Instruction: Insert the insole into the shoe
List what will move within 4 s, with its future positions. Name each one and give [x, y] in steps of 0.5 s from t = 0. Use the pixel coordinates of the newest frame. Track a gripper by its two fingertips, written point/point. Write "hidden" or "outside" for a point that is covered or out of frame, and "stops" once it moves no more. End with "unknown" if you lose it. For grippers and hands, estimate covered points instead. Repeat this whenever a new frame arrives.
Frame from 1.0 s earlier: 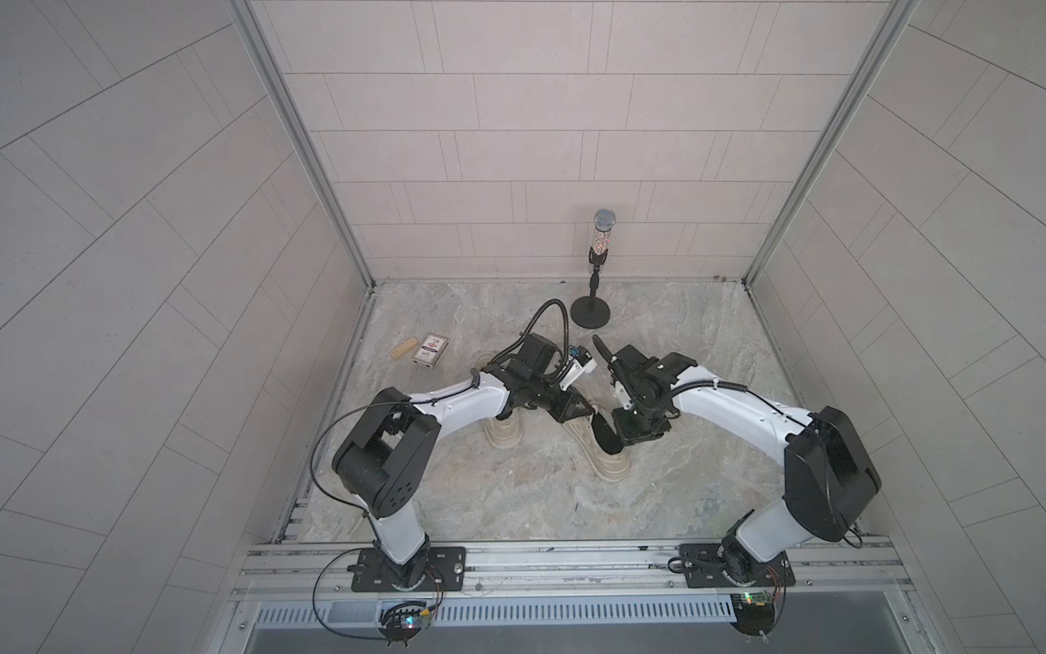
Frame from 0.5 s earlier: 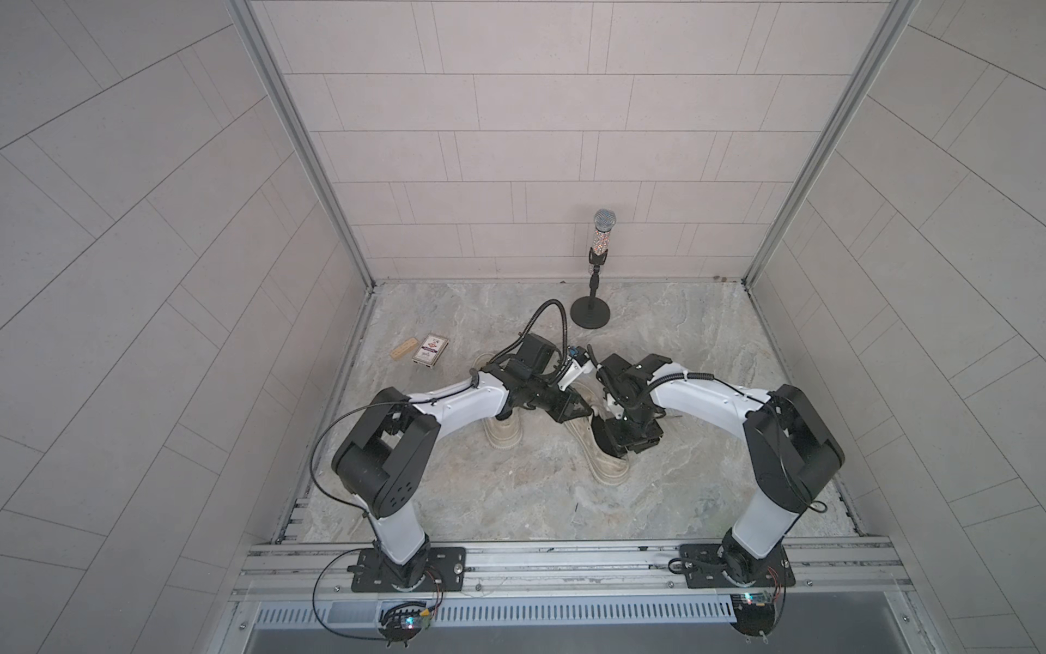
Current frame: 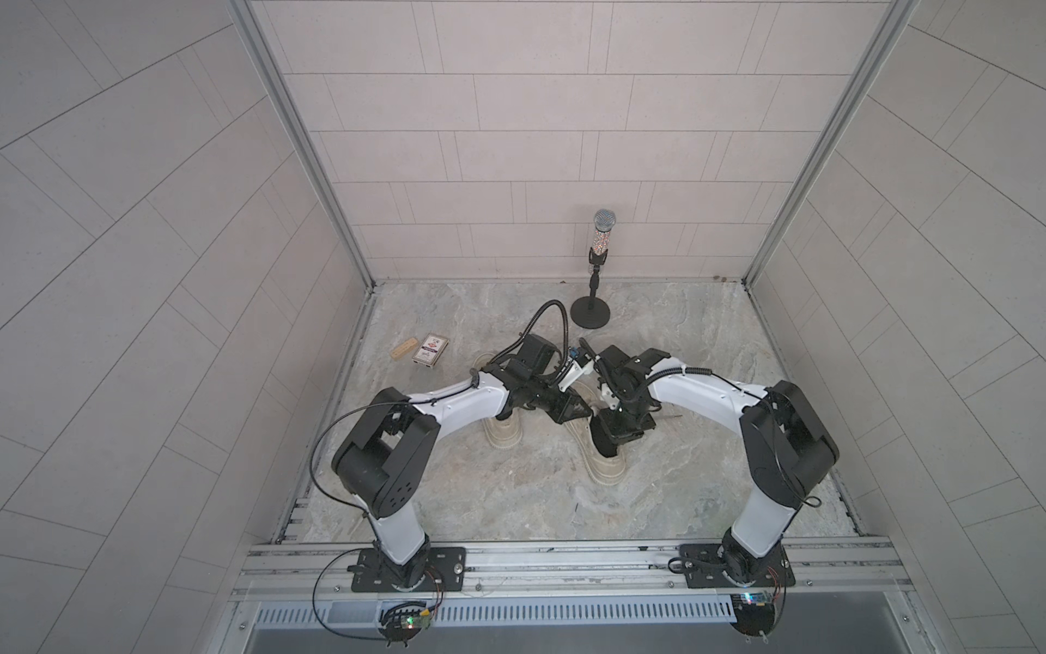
black insole: [601, 430] [597, 428] [595, 423] [575, 407] [558, 405] [541, 403] stops
beige lace-up shoe: [595, 435] [595, 432] [592, 422] [570, 402] [554, 400] [538, 398] stops
left gripper: [593, 410]/[587, 417] [592, 409]/[585, 417] [564, 384]/[556, 396] [495, 399]/[492, 412] [500, 400]/[496, 414] [504, 402]/[499, 415] [490, 395]/[483, 405] [470, 385]/[462, 392] [451, 376]/[441, 379]
right gripper: [606, 435]/[615, 443] [603, 425]/[610, 433] [606, 422]/[610, 432] [585, 405]/[588, 415] [568, 403]/[571, 412] [551, 400]/[554, 409] [586, 397]/[588, 409] [635, 394]/[635, 410] [683, 391]/[682, 410]

